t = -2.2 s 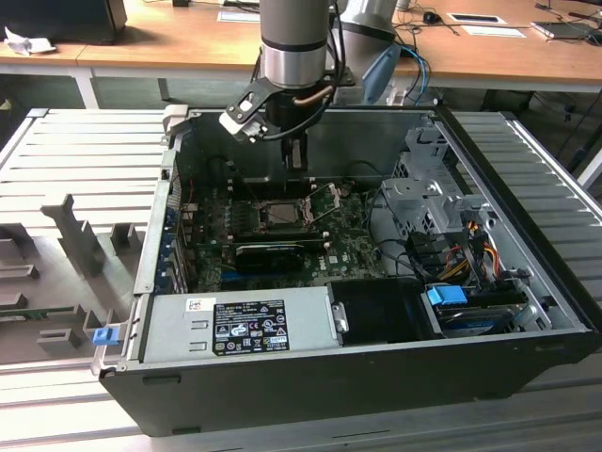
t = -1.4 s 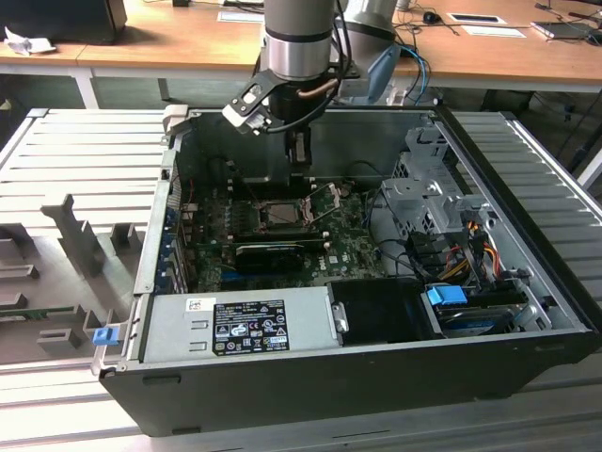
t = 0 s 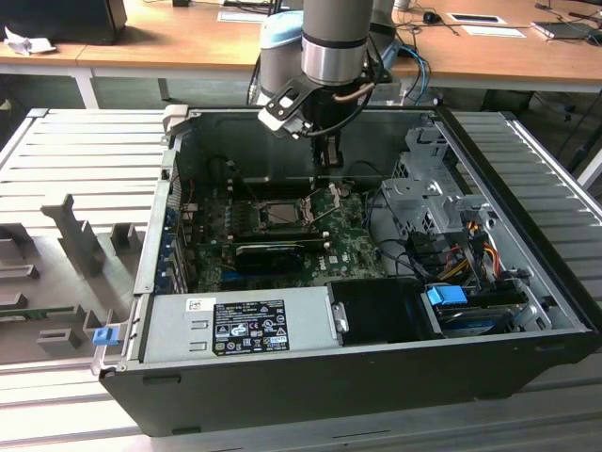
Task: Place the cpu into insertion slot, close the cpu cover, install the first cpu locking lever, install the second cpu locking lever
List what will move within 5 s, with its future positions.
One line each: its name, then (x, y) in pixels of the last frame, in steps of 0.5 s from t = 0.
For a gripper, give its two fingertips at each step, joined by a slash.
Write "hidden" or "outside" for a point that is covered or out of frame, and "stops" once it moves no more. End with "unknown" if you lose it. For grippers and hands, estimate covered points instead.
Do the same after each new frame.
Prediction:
metal CPU socket cover: (322, 202) (322, 202) (322, 202) (322, 202) (320, 201) (318, 200) (316, 199) (313, 197) (311, 197) (309, 196) (306, 196)
gripper: (329, 196)/(329, 195) (331, 198)/(331, 198) (338, 198)/(338, 198) (344, 199)/(344, 198) (352, 199)/(352, 199) (351, 204)/(351, 204) (343, 205)/(343, 204) (339, 205)/(339, 204) (335, 205)/(335, 204) (329, 205)/(329, 205) (326, 205)/(326, 205)

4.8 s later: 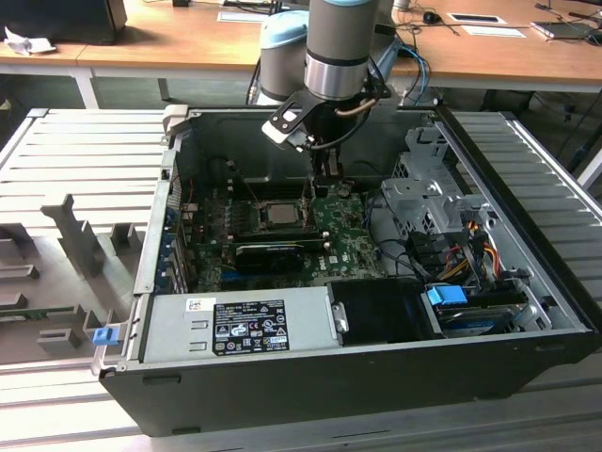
metal CPU socket cover: (308, 196) (305, 196) (289, 209) (283, 214) stops
gripper: (327, 205)/(327, 205) (324, 205)/(324, 205) (318, 206)/(318, 206) (311, 212)/(311, 212) (299, 214)/(299, 213) (292, 214)/(292, 214) (288, 214)/(288, 214) (287, 214)/(287, 214) (287, 212)/(287, 212) (287, 211)/(287, 210) (287, 207)/(287, 207)

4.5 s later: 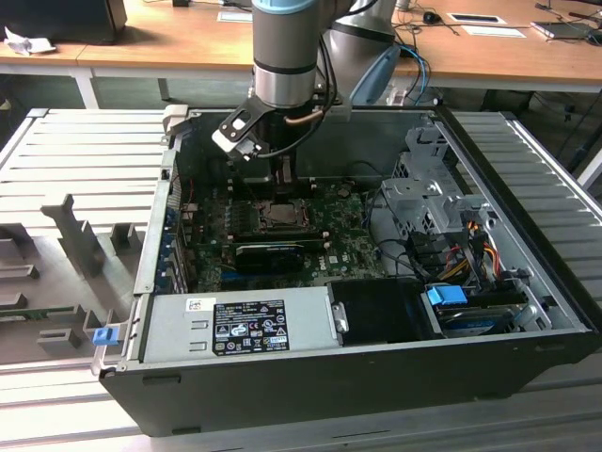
gripper: (287, 211)/(287, 210) (287, 207)/(287, 207) (287, 199)/(287, 198) (288, 186)/(288, 186) stops

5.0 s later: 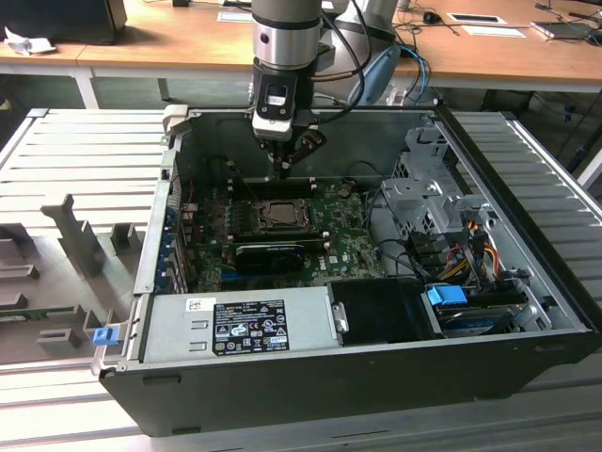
gripper: (288, 187)/(288, 187) (288, 187)/(288, 187) (288, 187)/(288, 187) (288, 187)/(288, 187) (288, 187)/(287, 187) (288, 187)/(287, 187) (287, 188)/(287, 188) (287, 188)/(287, 188) (287, 189)/(286, 189) (274, 190)/(274, 190) (267, 194)/(267, 194)

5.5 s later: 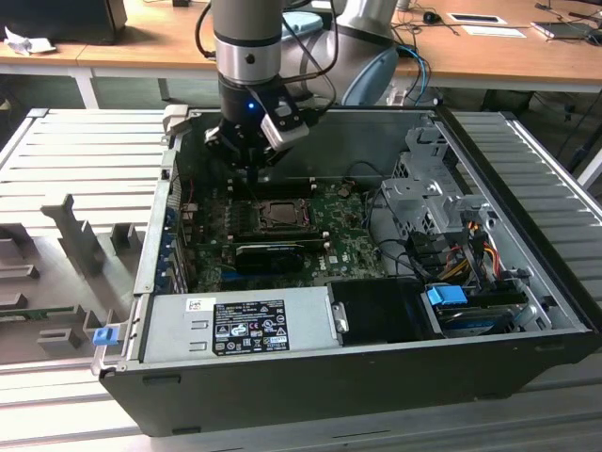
thin metal locking lever: (248, 188) (248, 188) (248, 188) (248, 188) (248, 188) (249, 188) (250, 187) (256, 186) (266, 188) (277, 193) (277, 193)
gripper: (258, 195)/(257, 195) (245, 195)/(245, 195) (238, 194)/(238, 194) (236, 192)/(236, 192) (236, 190)/(236, 190) (236, 187)/(236, 187) (241, 187)/(241, 187) (252, 187)/(251, 187) (266, 187)/(265, 187) (277, 187)/(277, 187) (278, 186)/(277, 186)

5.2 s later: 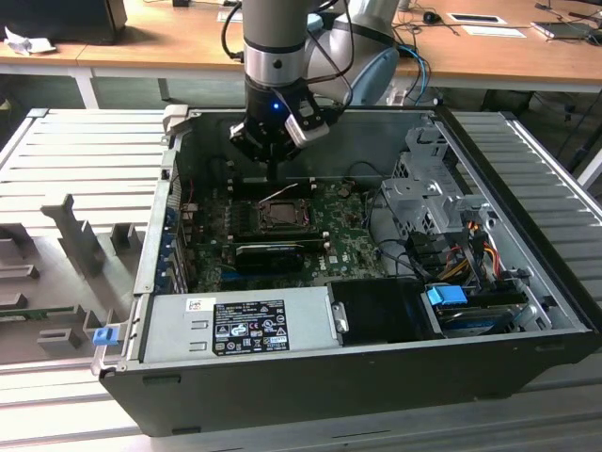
gripper: (278, 187)/(277, 187) (279, 192)/(279, 192) (284, 196)/(284, 196) (286, 197)/(285, 197) (288, 198)/(288, 198) (292, 200)/(292, 200) (294, 201)/(294, 201) (296, 202)/(296, 202) stops

